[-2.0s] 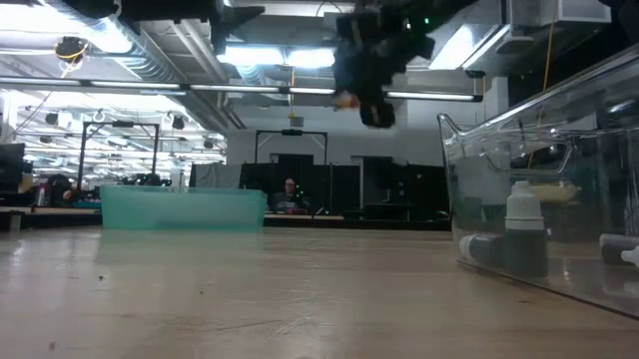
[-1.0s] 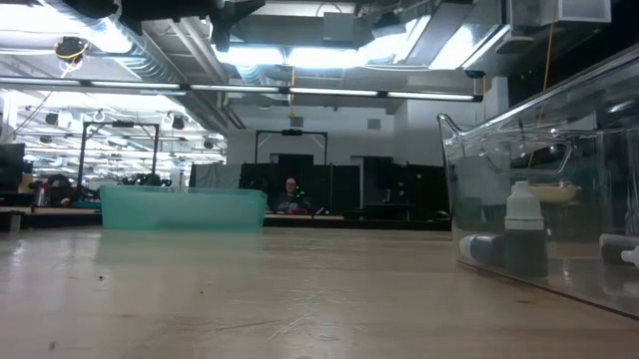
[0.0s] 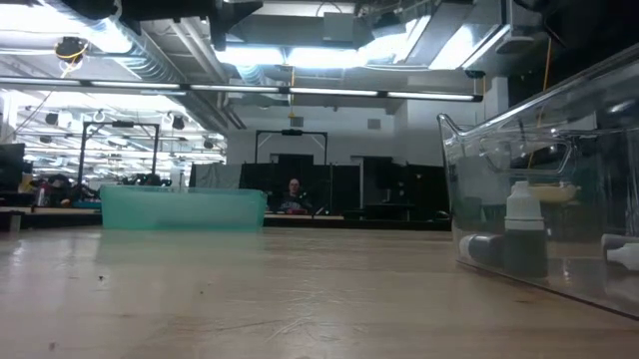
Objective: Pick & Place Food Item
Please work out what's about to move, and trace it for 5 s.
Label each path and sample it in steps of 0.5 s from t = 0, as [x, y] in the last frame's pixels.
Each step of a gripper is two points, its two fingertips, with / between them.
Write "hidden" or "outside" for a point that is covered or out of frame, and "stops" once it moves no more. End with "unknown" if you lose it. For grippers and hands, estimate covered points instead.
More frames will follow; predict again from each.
robot's left gripper: [265, 5]/outside outside outside outside outside outside outside [144, 6]/[144, 5] [177, 61]/[177, 60] [180, 99]/[180, 98] [177, 101]/[177, 101]
robot's right gripper: [571, 51]/outside outside outside outside outside outside outside outside outside [597, 11]/[589, 17] outside

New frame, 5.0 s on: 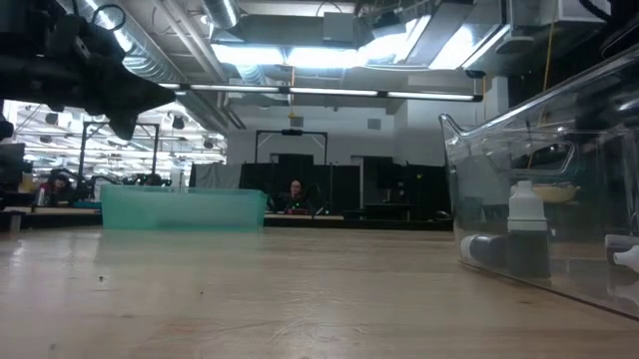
robot's left gripper: [177, 101]/[177, 101] [173, 94]/[173, 93] [173, 94]/[173, 93] [173, 93]/[173, 92] [171, 83]/[171, 82] stops
robot's right gripper: outside [637, 106]/[629, 110] outside outside outside outside outside stops

